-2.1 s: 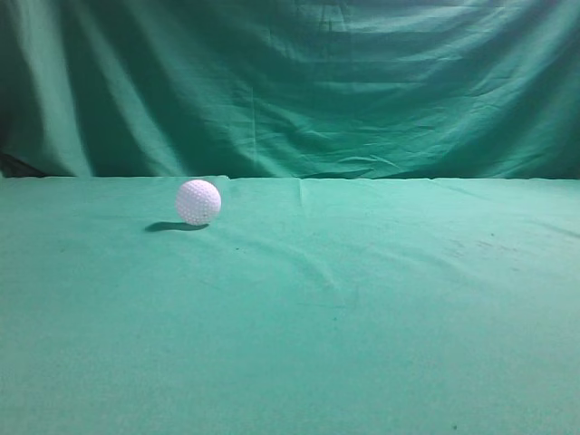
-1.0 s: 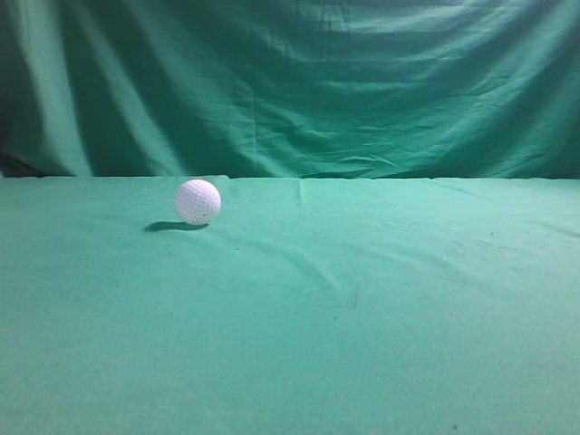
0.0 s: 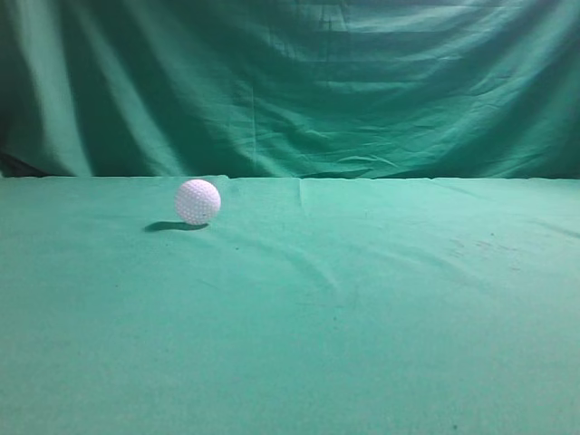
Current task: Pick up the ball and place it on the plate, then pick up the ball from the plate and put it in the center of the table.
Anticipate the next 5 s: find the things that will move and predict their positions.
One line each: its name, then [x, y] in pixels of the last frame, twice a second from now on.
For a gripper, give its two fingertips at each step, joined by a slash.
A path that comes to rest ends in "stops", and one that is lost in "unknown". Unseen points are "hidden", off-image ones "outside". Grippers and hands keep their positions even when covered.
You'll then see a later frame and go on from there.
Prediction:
white dimpled ball: [198, 202] [198, 202] [198, 202] [198, 202] [198, 202] [196, 202] [195, 202] [166, 119] hidden hidden hidden
left gripper: outside outside outside [175, 116]/[205, 110] [178, 179]/[244, 178] [181, 206]/[233, 211] [185, 207]/[223, 214] [154, 126]/[195, 126] outside outside outside

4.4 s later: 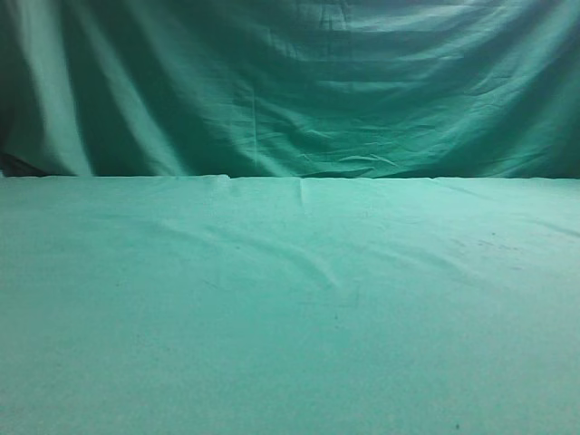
white dimpled ball: hidden hidden hidden hidden hidden [111, 232] [288, 250] [423, 257] [494, 252] [506, 239] [506, 231]
right gripper: outside outside outside outside outside outside outside outside outside [539, 160]/[576, 160] [515, 188]/[560, 187]

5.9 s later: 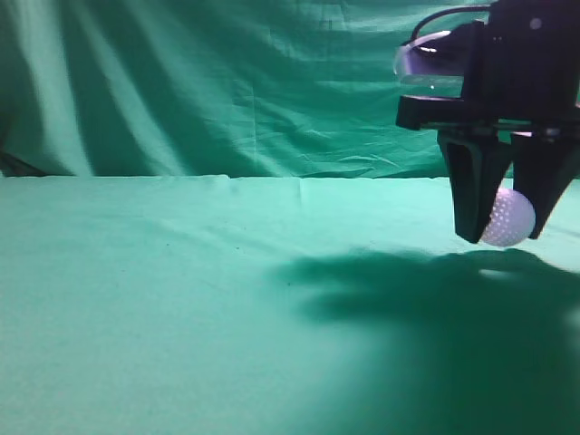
white dimpled ball: [504, 216] [423, 157] [348, 119] [293, 148] [238, 177] [194, 200] stops
right gripper: [470, 240]/[532, 237] [391, 178]/[448, 177] [316, 136]/[370, 137] [253, 157]/[313, 156] [190, 178]/[257, 176] [140, 195]/[212, 191] outside outside outside outside outside

